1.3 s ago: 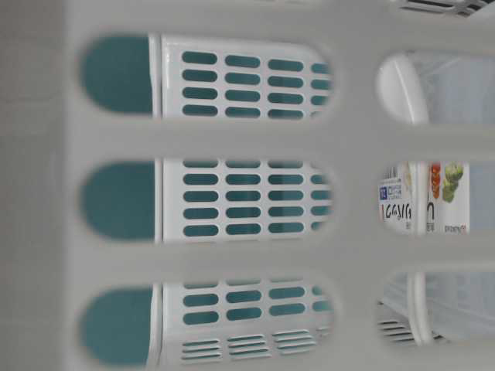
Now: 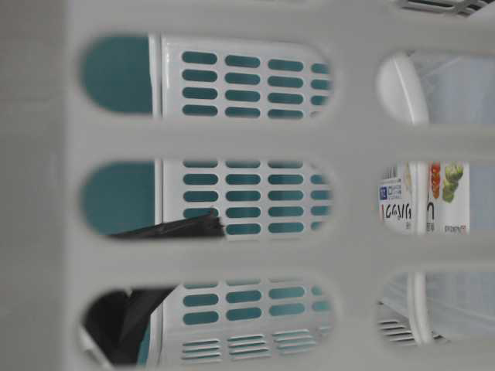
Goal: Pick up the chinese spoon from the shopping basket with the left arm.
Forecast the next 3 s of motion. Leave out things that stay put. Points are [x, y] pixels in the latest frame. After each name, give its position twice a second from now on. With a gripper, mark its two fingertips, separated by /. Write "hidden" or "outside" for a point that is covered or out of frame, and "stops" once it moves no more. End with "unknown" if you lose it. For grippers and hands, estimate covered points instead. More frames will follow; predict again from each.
white chinese spoon: [413, 185] [413, 185] [415, 185] [352, 185] [181, 189] [78, 195] [77, 196]
black robot gripper: [224, 230]/[214, 214] [363, 220]/[327, 201] [454, 203]/[413, 191] [377, 182]/[361, 181] [204, 178]/[192, 181] [100, 184]/[93, 188] [98, 185]/[92, 189]

